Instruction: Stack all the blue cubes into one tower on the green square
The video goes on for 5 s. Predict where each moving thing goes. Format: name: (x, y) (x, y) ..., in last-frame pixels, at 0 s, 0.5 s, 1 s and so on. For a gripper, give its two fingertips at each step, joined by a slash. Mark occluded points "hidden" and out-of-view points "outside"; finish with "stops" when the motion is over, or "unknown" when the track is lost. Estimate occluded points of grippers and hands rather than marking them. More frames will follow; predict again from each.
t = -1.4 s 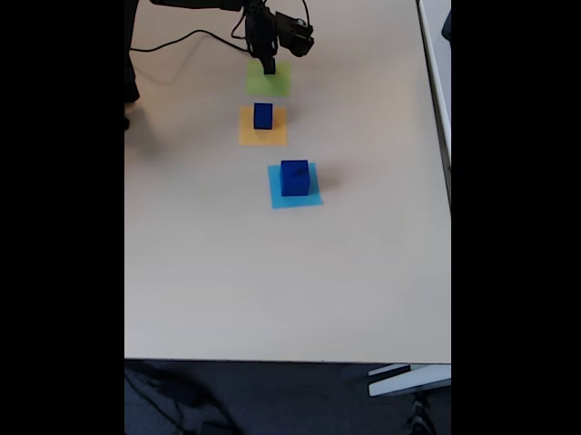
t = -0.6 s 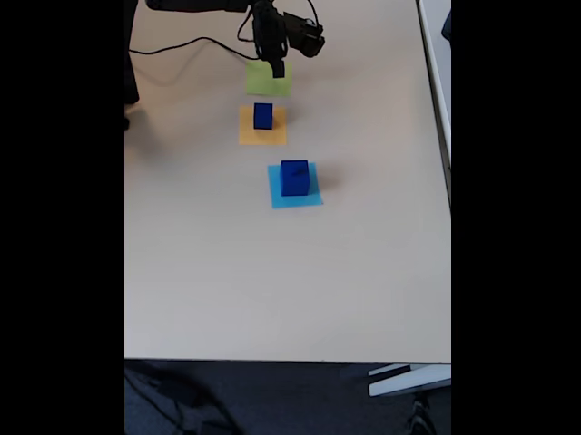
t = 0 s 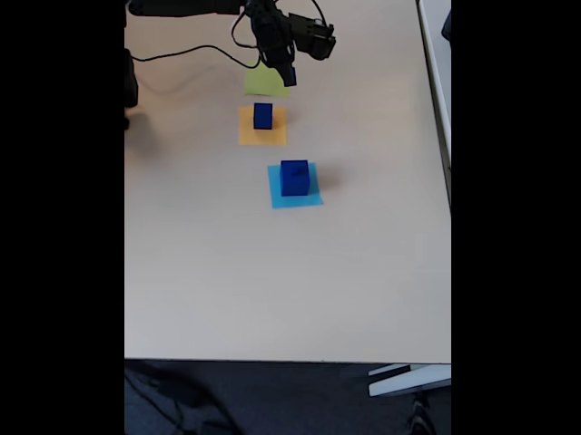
small blue cube: (289, 77) (281, 86) (274, 95) (266, 103) stops
gripper: (293, 74)/(293, 81) (273, 93)/(273, 101) (271, 98)/(271, 105) (268, 99)/(269, 107) (267, 102)/(267, 111) (266, 103)/(266, 114) (265, 103)/(266, 129) (291, 82)/(295, 111) (313, 89)/(319, 118) (305, 124)/(308, 153) (301, 152)/(304, 179)

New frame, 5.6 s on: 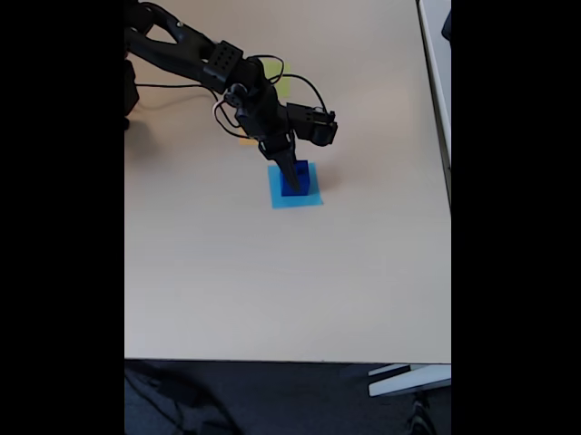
tiny blue cube: (295, 169) (295, 169) (295, 169) (295, 169) (295, 169) (290, 166) (285, 162) (281, 156) (282, 123) (281, 100) (277, 96)
gripper: (297, 163)/(299, 190) (296, 166)/(299, 186) (297, 166)/(298, 181) (293, 166)/(294, 177) (293, 165)/(294, 171) (293, 165)/(293, 167) (287, 159)/(287, 162) (284, 152)/(284, 154) (285, 120)/(285, 122) (284, 97)/(284, 99) (278, 92)/(278, 94)

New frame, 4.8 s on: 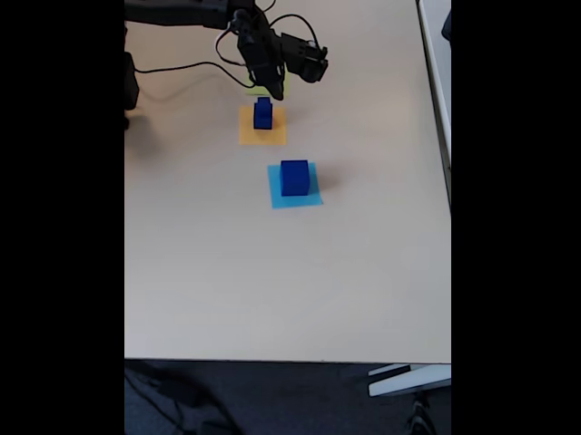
tiny blue cube: (280, 96) (273, 97) (268, 99) stops
gripper: (283, 94)/(283, 96) (277, 95)/(277, 97) (272, 100)/(272, 102) (271, 100)/(270, 102) (269, 100)/(269, 103) (270, 101)/(270, 103) (270, 98)/(270, 101) (270, 99)/(270, 101) (271, 99)/(270, 104) (274, 99)/(273, 110) (306, 71)/(308, 82)

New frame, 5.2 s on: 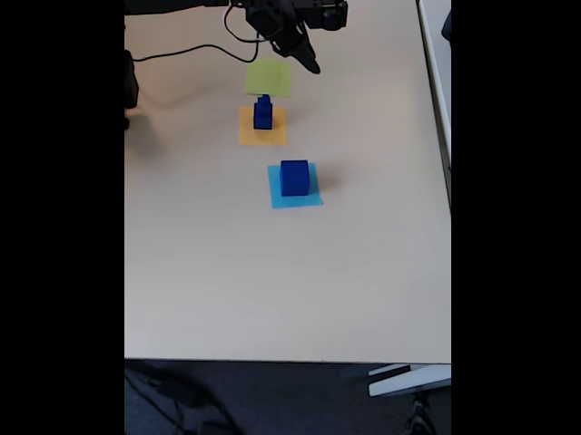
gripper: (317, 61)/(320, 72) (314, 90)/(316, 101) (290, 119)/(292, 137) (288, 127)/(291, 150) (285, 142)/(289, 172) (288, 151)/(293, 179) (287, 162)/(292, 191) (289, 168)/(294, 195) (290, 171)/(293, 190) (290, 171)/(293, 187) (288, 169)/(291, 184)

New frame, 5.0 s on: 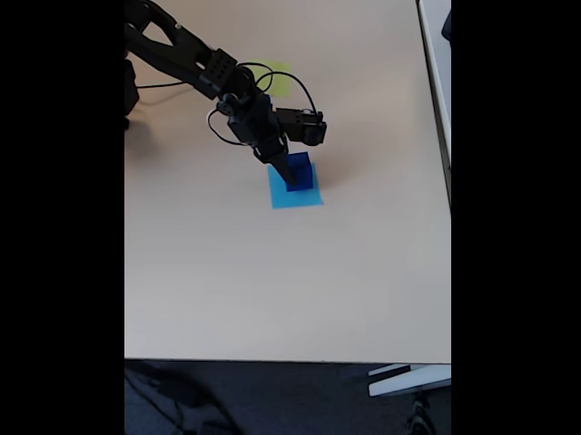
large blue cube: (298, 172) (290, 169) (279, 128) (268, 88) (260, 53) (264, 47) (262, 52) (268, 55) (271, 61) (269, 65) (271, 69)
gripper: (288, 169)/(291, 184) (282, 163)/(286, 178) (286, 145)/(292, 160) (266, 81)/(269, 96) (253, 49)/(256, 66) (259, 41)/(261, 58) (259, 47)/(260, 64) (264, 50)/(264, 67) (268, 54)/(268, 71) (264, 59)/(264, 76) (265, 63)/(266, 79)

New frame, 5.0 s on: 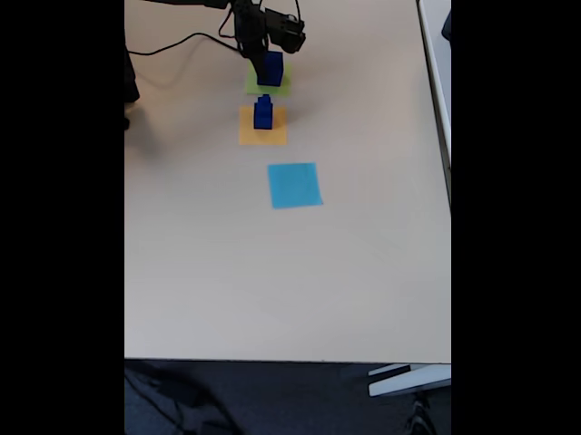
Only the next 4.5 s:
gripper: (265, 63)/(266, 79) (266, 61)/(266, 77) (269, 60)/(269, 76) (269, 59)/(268, 76) (270, 57)/(270, 81) (278, 52)/(282, 80) (296, 45)/(304, 71) (301, 41)/(311, 66) (290, 61)/(297, 83) (277, 73)/(281, 93)

